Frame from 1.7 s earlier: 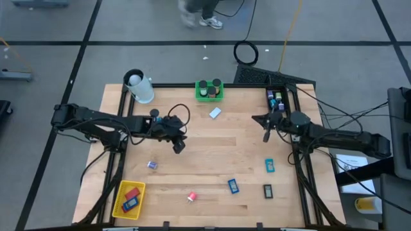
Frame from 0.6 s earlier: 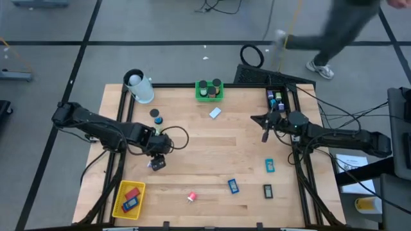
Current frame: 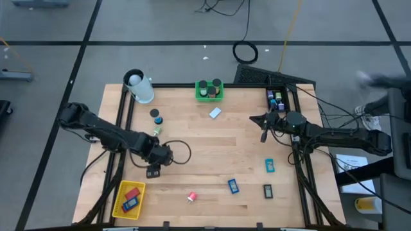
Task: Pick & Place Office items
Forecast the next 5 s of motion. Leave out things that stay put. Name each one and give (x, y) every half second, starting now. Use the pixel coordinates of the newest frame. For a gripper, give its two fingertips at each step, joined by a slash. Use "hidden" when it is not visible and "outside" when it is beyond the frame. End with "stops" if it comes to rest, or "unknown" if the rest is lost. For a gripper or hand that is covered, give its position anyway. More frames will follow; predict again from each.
small purple and white roller: hidden hidden hidden hidden (217, 129) (230, 127) (232, 132) (232, 132) (232, 132) hidden hidden
robot's left gripper: (156, 156)/(156, 167) (153, 159)/(152, 170) (150, 161)/(148, 168) (164, 155)/(163, 161) (217, 125)/(218, 131) (230, 125)/(231, 130) (231, 126)/(232, 133) (216, 128)/(216, 128) (202, 127)/(202, 128) stops
robot's right gripper: (250, 117)/(250, 117) (249, 117)/(249, 117) (249, 117)/(250, 117) (250, 116)/(250, 116) (250, 116)/(250, 116) (250, 116)/(250, 116) (250, 113)/(250, 113) (245, 117)/(245, 117) (236, 131)/(237, 126) (232, 138)/(229, 128) (234, 139)/(232, 134)

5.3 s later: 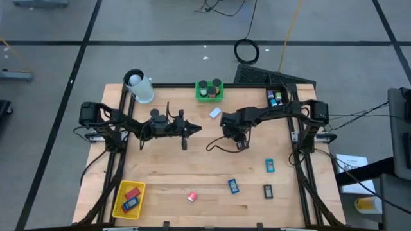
robot's right gripper: (236, 139)/(235, 134) (237, 136)/(236, 127) (238, 135)/(238, 130) (246, 123)/(248, 118) (274, 101)/(279, 99) (274, 101)/(278, 99) (273, 99)/(282, 95) (254, 116)/(254, 116) (251, 144)/(251, 144) (264, 162)/(267, 161) (265, 169)/(275, 168)

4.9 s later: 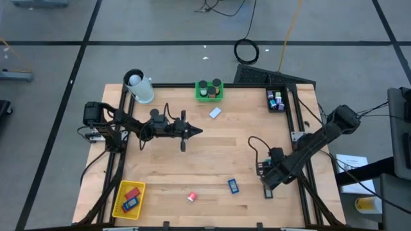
robot's right gripper: (268, 167)/(278, 166) (267, 169)/(275, 168) (264, 167)/(273, 167) (264, 166)/(274, 167) (265, 163)/(276, 164) (272, 163)/(283, 163) (272, 159)/(285, 161) (271, 160)/(280, 162) (270, 163)/(278, 163) (266, 168)/(276, 167) (264, 160)/(275, 163)

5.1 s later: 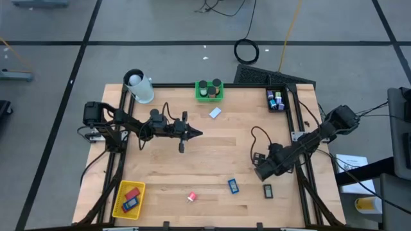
teal eraser: hidden hidden hidden hidden (231, 140) (230, 140) (229, 139) (226, 139) (215, 135) (184, 156) hidden
robot's left gripper: (203, 133)/(203, 133) (203, 133)/(203, 134) (203, 133)/(203, 133) (209, 129)/(209, 130) (222, 144)/(222, 148) (223, 138)/(226, 142) (225, 137)/(228, 141) (226, 140)/(227, 141) (215, 133)/(216, 135) (184, 155)/(184, 156) (142, 182)/(142, 184)
robot's right gripper: (264, 161)/(276, 164) (268, 162)/(276, 163) (266, 162)/(276, 164) (263, 159)/(268, 157) (236, 145)/(238, 139) (232, 143)/(233, 137) (227, 143)/(228, 137) (226, 144)/(228, 136) (236, 138)/(241, 126) (244, 135)/(245, 134) (246, 133)/(246, 133)

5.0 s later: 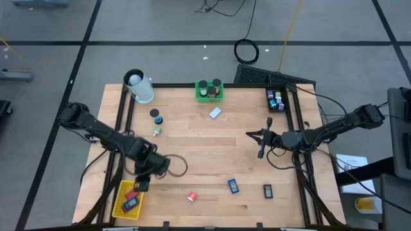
robot's left gripper: (142, 182)/(142, 184) (124, 190)/(124, 192) (124, 190)/(122, 197) (122, 186)/(121, 190) (128, 187)/(128, 187) (182, 175)/(182, 176) (196, 137)/(196, 138) (198, 133)/(198, 133) (199, 125)/(199, 126) (202, 123)/(203, 124) (209, 114)/(210, 116)

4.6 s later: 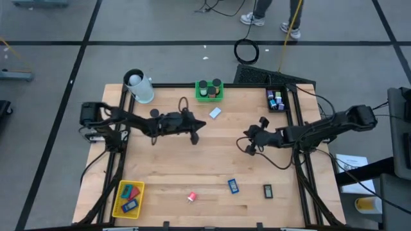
pale blue eraser: (215, 113) (215, 112) (215, 112) (215, 112) (215, 113) (215, 114) (215, 115) (215, 115) (215, 115) (212, 120) (198, 133)
robot's left gripper: (206, 123)/(206, 123) (208, 112)/(212, 116) (209, 106)/(219, 114) (210, 109)/(217, 115) (209, 114)/(213, 119) (209, 113)/(215, 120) (210, 112)/(216, 119) (210, 114)/(215, 121) (211, 114)/(215, 120) (207, 119)/(210, 125) (198, 127)/(200, 134)

